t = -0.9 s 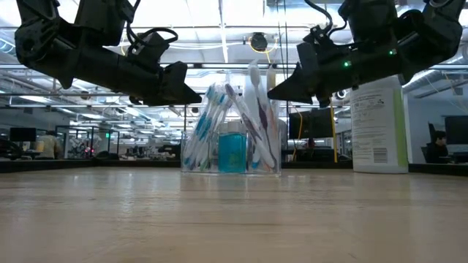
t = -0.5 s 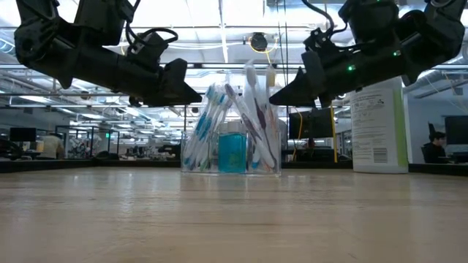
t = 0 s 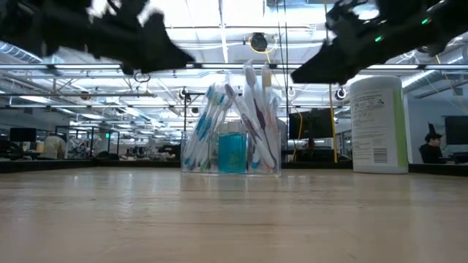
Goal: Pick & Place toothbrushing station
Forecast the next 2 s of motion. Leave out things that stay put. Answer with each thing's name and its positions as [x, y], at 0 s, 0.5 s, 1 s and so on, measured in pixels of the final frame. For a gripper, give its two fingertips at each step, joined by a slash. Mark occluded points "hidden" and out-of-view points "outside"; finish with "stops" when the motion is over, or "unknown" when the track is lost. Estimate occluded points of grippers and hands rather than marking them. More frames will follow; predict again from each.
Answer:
robot's left gripper: [187, 69]/[196, 65] [146, 22]/[146, 22] [100, 20]/[100, 20] [87, 25]/[86, 24] [75, 38]/[74, 38]
robot's right gripper: [290, 77]/[292, 80] [343, 24]/[339, 30] [389, 32]/[377, 39] [407, 39]/[392, 46] [394, 45]/[382, 51]

